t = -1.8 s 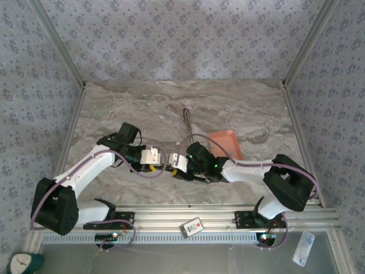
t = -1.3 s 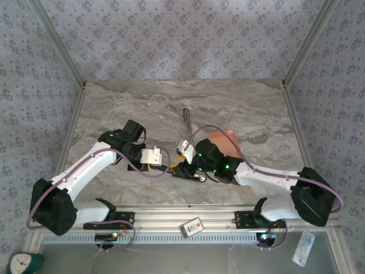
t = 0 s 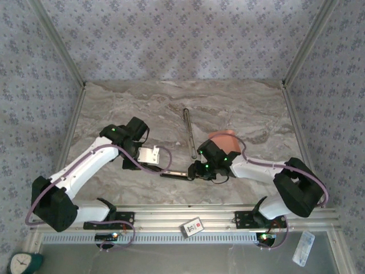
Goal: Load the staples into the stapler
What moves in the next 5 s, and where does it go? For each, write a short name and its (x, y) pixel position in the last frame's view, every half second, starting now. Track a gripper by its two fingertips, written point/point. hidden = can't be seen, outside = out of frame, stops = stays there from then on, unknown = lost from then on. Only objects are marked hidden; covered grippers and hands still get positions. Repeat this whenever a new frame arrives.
black stapler: (167, 172) (167, 172) (167, 172) (166, 172) (165, 172) (166, 172) (166, 173) (167, 173) (165, 170) (163, 166) (155, 157)
robot's left gripper: (139, 161)/(139, 166) (141, 159)/(141, 164) (146, 157)/(146, 162) (160, 159)/(160, 164) (170, 161)/(171, 166) (177, 165)/(177, 169) (179, 165)/(180, 172) (172, 161)/(174, 171) (167, 168)/(168, 176) (168, 169)/(168, 172) (155, 143)/(158, 145)
robot's right gripper: (189, 175)/(195, 176) (189, 175)/(193, 176) (186, 172)/(189, 173) (181, 172)/(185, 173) (178, 170)/(181, 171) (180, 171)/(184, 172) (187, 171)/(192, 172) (180, 164)/(187, 166) (180, 169)/(185, 170) (186, 164)/(194, 166) (189, 148)/(200, 148)

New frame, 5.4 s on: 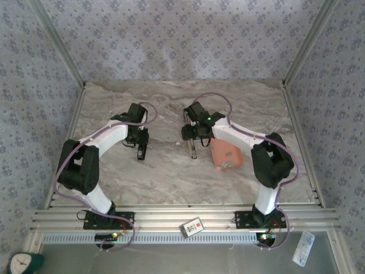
beige stapler: (190, 134) (190, 134) (190, 134) (190, 137) (188, 146) (185, 155) (186, 158) (184, 161) (180, 164) (176, 166) (169, 168)
robot's left gripper: (141, 140)/(144, 140) (137, 139)/(142, 139) (132, 134)/(146, 132) (129, 127)/(144, 124) (129, 128)/(143, 126) (147, 134)/(156, 138) (158, 138)/(163, 147) (153, 147)/(156, 159) (153, 153)/(155, 164) (154, 159)/(155, 164) (142, 158)/(144, 163)
robot's right gripper: (186, 135)/(197, 134) (185, 127)/(195, 126) (183, 122)/(192, 120) (186, 119)/(190, 118) (171, 134)/(174, 132) (166, 145)/(168, 142) (167, 152)/(168, 148) (165, 159)/(165, 155) (161, 164)/(160, 159) (160, 165)/(160, 159) (169, 156)/(174, 150)

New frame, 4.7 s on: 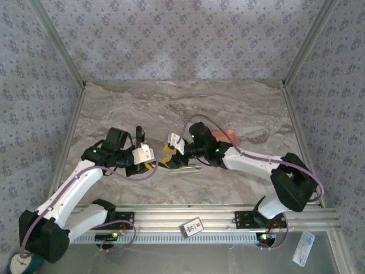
beige stapler: (173, 167) (165, 168) (163, 169) (163, 169) (163, 169) (164, 168) (165, 169) stops
robot's left gripper: (149, 161)/(150, 166) (140, 160)/(141, 165) (138, 161)/(139, 166) (139, 161)/(139, 166) (139, 160)/(140, 165) (148, 159)/(149, 164) (165, 159)/(166, 163) (172, 161)/(173, 165) (175, 162)/(176, 167) (169, 157)/(172, 166) (165, 161)/(168, 170)
robot's right gripper: (163, 161)/(164, 152) (177, 162)/(184, 159) (178, 170)/(184, 170) (176, 170)/(184, 172) (178, 169)/(183, 170) (176, 168)/(179, 169) (175, 167)/(178, 167) (177, 168)/(182, 169) (183, 168)/(189, 170) (178, 161)/(186, 163) (178, 163)/(183, 164)

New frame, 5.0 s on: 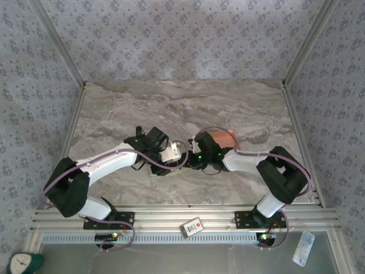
beige stapler: (166, 171) (166, 171) (167, 171) (170, 166) (171, 152) (167, 141) stops
pink tray with staples: (225, 150) (225, 150) (225, 150) (225, 150) (225, 150) (225, 150) (226, 150) (215, 151) (206, 151) stops
robot's left gripper: (165, 161)/(168, 170) (166, 164)/(168, 172) (166, 164)/(169, 171) (169, 165)/(171, 170) (172, 143)/(175, 146) (165, 139)/(169, 140) (158, 130)/(172, 130) (126, 127)/(144, 123) (99, 131)/(120, 125) (97, 137)/(118, 133) (98, 134)/(118, 130)
robot's right gripper: (178, 163)/(183, 164) (180, 164)/(184, 165) (182, 162)/(190, 164) (193, 158)/(201, 159) (203, 155)/(212, 157) (207, 154)/(216, 157) (207, 146)/(217, 147) (195, 148)/(205, 149) (172, 140)/(187, 140) (223, 130)/(243, 129) (238, 131)/(258, 129)

